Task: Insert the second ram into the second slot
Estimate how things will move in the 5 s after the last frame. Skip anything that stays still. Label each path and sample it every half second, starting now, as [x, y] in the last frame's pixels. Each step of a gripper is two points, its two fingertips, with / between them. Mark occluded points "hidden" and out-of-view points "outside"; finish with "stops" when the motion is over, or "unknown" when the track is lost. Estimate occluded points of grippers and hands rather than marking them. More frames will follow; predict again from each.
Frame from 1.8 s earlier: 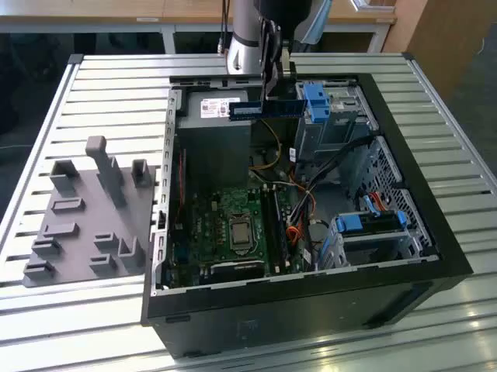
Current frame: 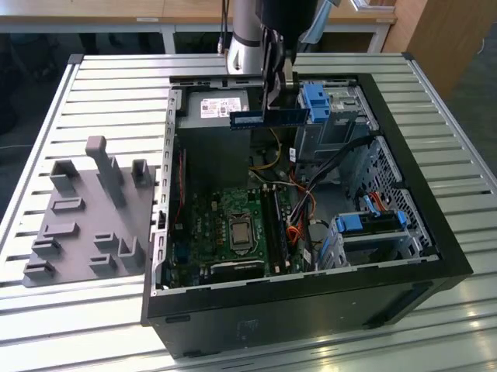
blue RAM stick: [269, 119] [270, 123] [271, 128] [271, 131] [272, 132] [272, 133] [272, 133] [272, 134] stops
black two-finger gripper: [266, 115]/[266, 112] [266, 120]/[267, 116] [267, 124]/[268, 121] [267, 128]/[268, 124] [268, 129]/[269, 125] [269, 130]/[270, 126] [269, 131]/[271, 127] [269, 132]/[272, 128] [269, 132]/[272, 128] stops

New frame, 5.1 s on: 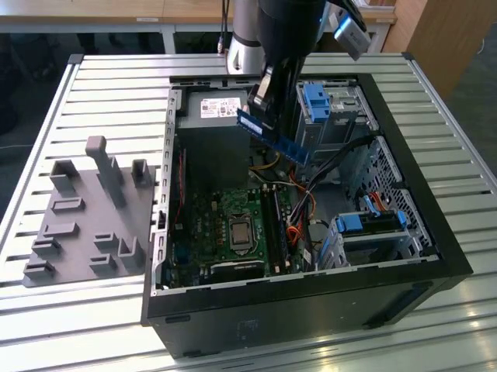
blue RAM stick: [273, 138] [273, 140] [273, 142] [273, 144] [273, 146] [273, 149] [273, 151] [273, 155] [273, 158] [273, 161] [273, 165]
black two-finger gripper: [269, 136]/[273, 133] [269, 138]/[274, 135] [269, 139]/[274, 137] [269, 141]/[274, 139] [269, 143]/[274, 141] [269, 145]/[274, 144] [269, 148]/[275, 146] [270, 150]/[275, 149] [270, 153]/[276, 152] [270, 156]/[276, 155] [270, 159]/[276, 159]

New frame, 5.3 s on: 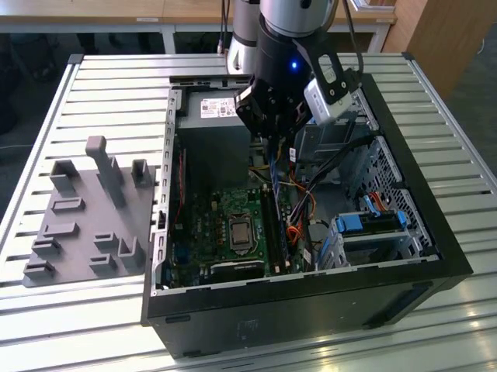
blue RAM stick: [273, 167] [274, 172] [274, 178] [274, 184] [274, 190] [274, 194] [273, 199] [273, 203] [272, 207] [272, 211] [273, 215]
black two-finger gripper: [270, 161]/[276, 160] [270, 167]/[276, 166] [270, 173]/[276, 172] [270, 179]/[276, 178] [270, 185]/[276, 184] [270, 190]/[276, 189] [269, 194]/[275, 193] [269, 198]/[275, 198] [269, 202]/[275, 201] [269, 207]/[275, 206] [269, 210]/[275, 210]

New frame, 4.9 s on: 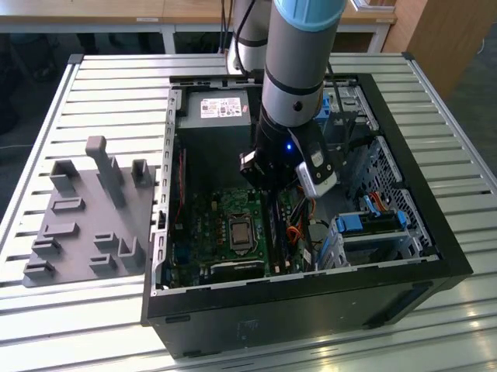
blue RAM stick: [273, 215] [273, 217] [273, 219] [273, 221] [273, 223] [273, 225] stops
black two-finger gripper: [269, 210]/[275, 209] [269, 212]/[275, 212] [269, 215]/[275, 214] [269, 217]/[275, 216] [269, 219]/[275, 219] [270, 221]/[276, 221] stops

